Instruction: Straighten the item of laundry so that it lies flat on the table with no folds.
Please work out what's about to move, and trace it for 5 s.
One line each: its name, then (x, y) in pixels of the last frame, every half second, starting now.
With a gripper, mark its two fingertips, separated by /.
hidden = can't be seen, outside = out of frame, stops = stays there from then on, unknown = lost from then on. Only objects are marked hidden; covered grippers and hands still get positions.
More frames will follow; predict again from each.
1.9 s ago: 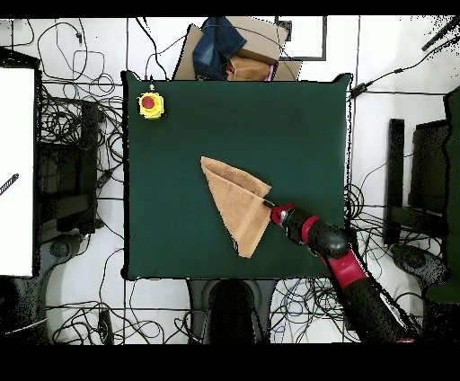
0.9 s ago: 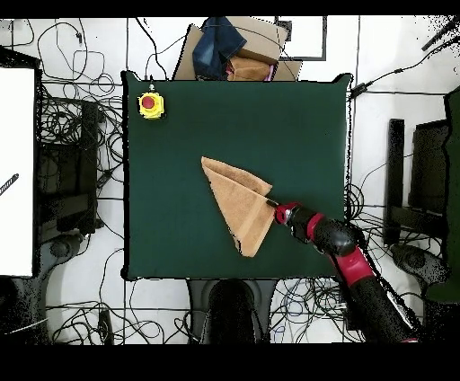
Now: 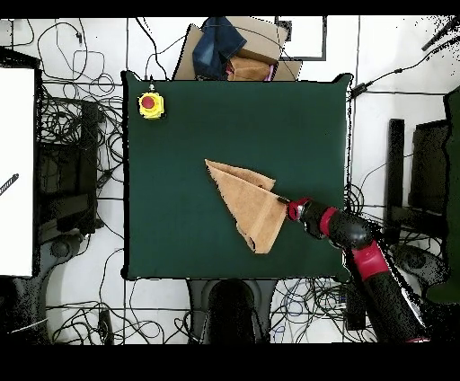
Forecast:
tan towel: (250, 203) (261, 204) (266, 204) (269, 204) (285, 201) (307, 193) (319, 188) (322, 187) (322, 187) (320, 188) (306, 197)
colourful stacking ring toy: hidden hidden hidden hidden hidden hidden hidden hidden (112, 14) (126, 34) (127, 37)
red and black robot gripper: (277, 199)/(279, 197) (289, 198)/(290, 196) (296, 197)/(298, 194) (299, 195)/(301, 193) (316, 189)/(317, 187) (340, 179)/(342, 177) (353, 175)/(355, 173) (357, 174)/(358, 172) (357, 174)/(358, 172) (356, 176)/(358, 174) (330, 191)/(333, 190)

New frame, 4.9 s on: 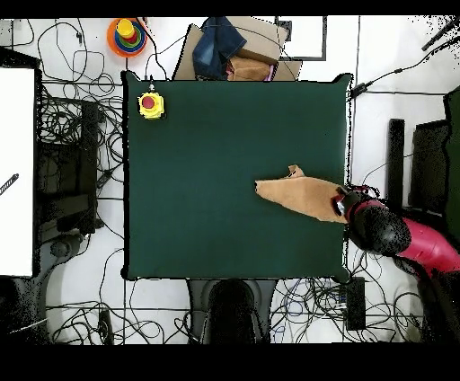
tan towel: (307, 196) (300, 200) (295, 204) (292, 208) (291, 212) (288, 214) (281, 217) (273, 224) (271, 228) stops
red and black robot gripper: (337, 189)/(339, 188) (304, 201)/(306, 200) (279, 213)/(281, 212) (270, 226)/(272, 224) (264, 235)/(266, 233) (259, 231)/(261, 230) (248, 226)/(250, 225) (238, 232)/(240, 231) (235, 234)/(237, 234) (233, 231)/(235, 230) (230, 226)/(232, 226)

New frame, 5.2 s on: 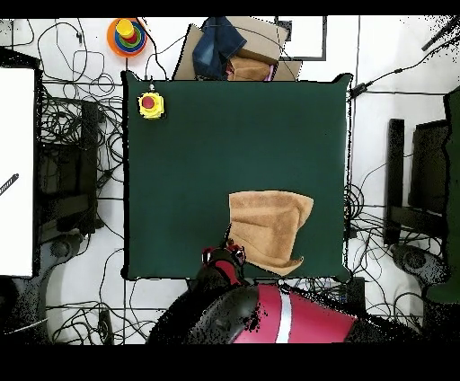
tan towel: (267, 229) (267, 229) (257, 231) (231, 240) (227, 241) (229, 239) (231, 237) (231, 237) (228, 237) (225, 237) (222, 239)
red and black robot gripper: (229, 224)/(231, 225) (229, 226)/(231, 226) (219, 237)/(221, 239) (191, 247)/(193, 249) (192, 243)/(194, 245) (202, 236)/(204, 238) (210, 232)/(213, 233) (208, 231)/(211, 233) (196, 233)/(198, 234) (184, 237)/(186, 238) (175, 237)/(177, 238)

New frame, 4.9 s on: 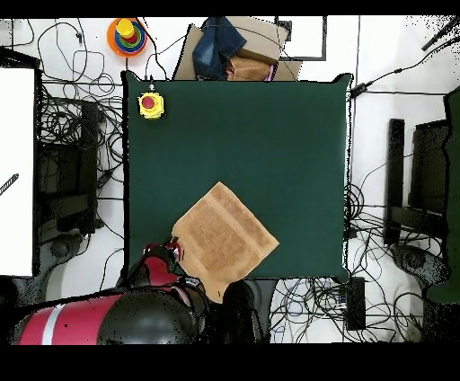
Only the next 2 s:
red and black robot gripper: (175, 237)/(178, 238) (173, 239)/(175, 240) (165, 238)/(181, 239) stops

